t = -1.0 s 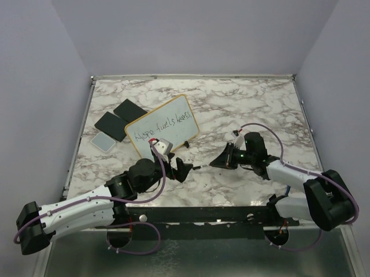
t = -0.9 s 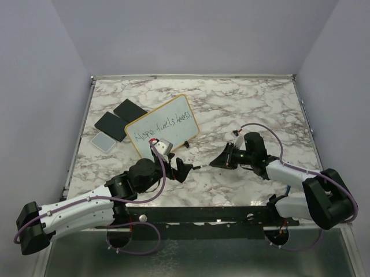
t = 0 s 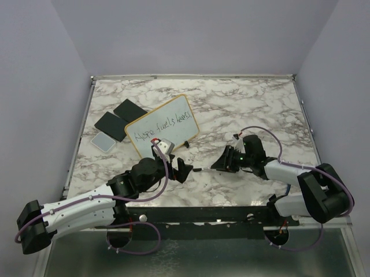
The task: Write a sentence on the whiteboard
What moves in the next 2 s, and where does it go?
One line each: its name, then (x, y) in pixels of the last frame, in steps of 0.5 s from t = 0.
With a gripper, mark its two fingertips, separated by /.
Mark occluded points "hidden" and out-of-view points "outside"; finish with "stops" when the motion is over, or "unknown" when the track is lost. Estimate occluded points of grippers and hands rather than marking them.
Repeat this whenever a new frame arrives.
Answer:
robot's left gripper: (175, 156)/(192, 165) (173, 156)/(191, 164) (168, 130)/(188, 135) (117, 106)/(139, 102) (91, 125)/(115, 117)
robot's right gripper: (212, 166)/(217, 168) (220, 162)/(230, 166) (239, 140)/(252, 144) (259, 125)/(275, 130) (266, 123)/(283, 128)

